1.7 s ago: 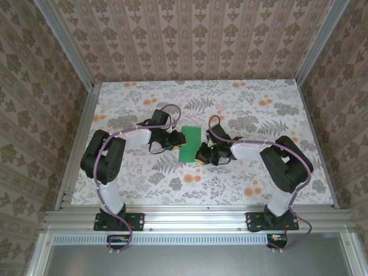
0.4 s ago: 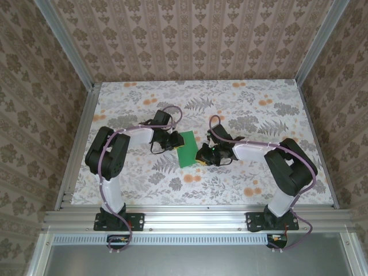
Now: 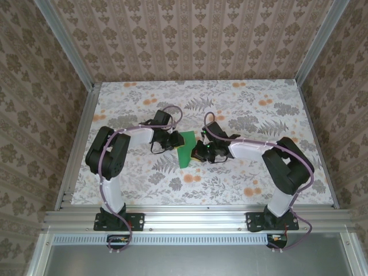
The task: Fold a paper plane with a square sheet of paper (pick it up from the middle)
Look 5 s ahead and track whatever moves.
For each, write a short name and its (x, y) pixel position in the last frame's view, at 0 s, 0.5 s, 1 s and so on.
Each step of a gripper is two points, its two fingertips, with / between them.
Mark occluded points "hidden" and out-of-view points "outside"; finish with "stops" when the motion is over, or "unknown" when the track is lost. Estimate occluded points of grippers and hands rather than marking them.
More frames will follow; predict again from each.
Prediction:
robot's left gripper: (180, 146)/(183, 145) (178, 141)/(182, 140) (175, 140)/(180, 138) (172, 139)/(175, 137) (172, 142)/(175, 140) stops
robot's right gripper: (192, 157)/(192, 157) (189, 156)/(189, 156) (192, 158)/(192, 158) (192, 158)/(193, 158) (182, 153)/(182, 153) (178, 150)/(178, 150) (179, 152)/(179, 152) stops

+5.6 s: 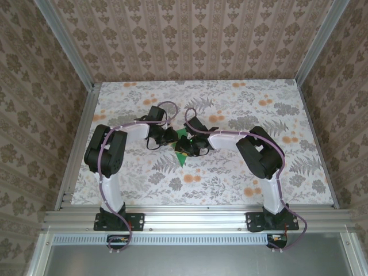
robot's left gripper: (175, 142)/(177, 140) (175, 142)/(177, 141) (177, 148)/(177, 148) (176, 150)/(176, 150) stops
robot's right gripper: (177, 151)/(181, 153) (180, 153)/(180, 153) (180, 153)/(180, 153) (180, 153)/(180, 153) (180, 153)/(180, 153) (179, 154)/(181, 154) (179, 160)/(181, 160) (179, 161)/(180, 162) (180, 163)/(181, 164) (178, 165)/(180, 165) (186, 149)/(188, 149)

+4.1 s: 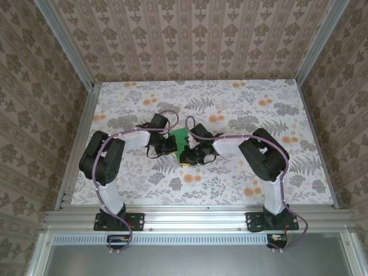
robot's left gripper: (175, 152)/(175, 152) (176, 152)/(176, 152) (176, 152)/(176, 152) (176, 151)/(176, 151) (178, 152)/(180, 151) (180, 162)/(181, 161) stops
robot's right gripper: (180, 164)/(181, 164) (179, 167)/(181, 167) (184, 147)/(186, 147) (185, 151)/(186, 151) (186, 150)/(187, 151) (186, 150)/(187, 151) (186, 147)/(188, 148) (195, 137)/(196, 137) (183, 150)/(184, 150) (183, 155)/(183, 155) (185, 152)/(185, 152)

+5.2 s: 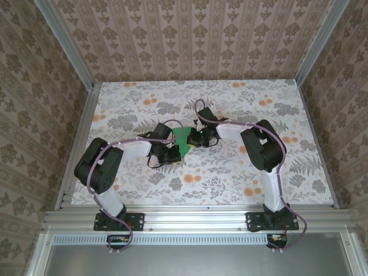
green paper sheet: (183, 143) (183, 144) (183, 144) (184, 144) (188, 145) (195, 147) (201, 148) stops
robot's left gripper: (179, 162)/(179, 161) (175, 161)/(178, 160) (176, 153)/(179, 152) (174, 153)/(175, 153) (174, 153)/(176, 153) (177, 155)/(184, 155) (187, 154)/(195, 159) (192, 156)/(197, 161) (194, 157)/(196, 160) (193, 158)/(194, 158) (191, 159)/(191, 159)
robot's right gripper: (188, 144)/(188, 144) (197, 133)/(201, 135) (193, 141)/(200, 145) (186, 145)/(191, 148) (187, 148)/(187, 148) (200, 149)/(200, 149) (205, 153)/(205, 153) (204, 152)/(204, 152) (202, 151)/(202, 151) (202, 138)/(208, 145) (200, 146)/(206, 150)

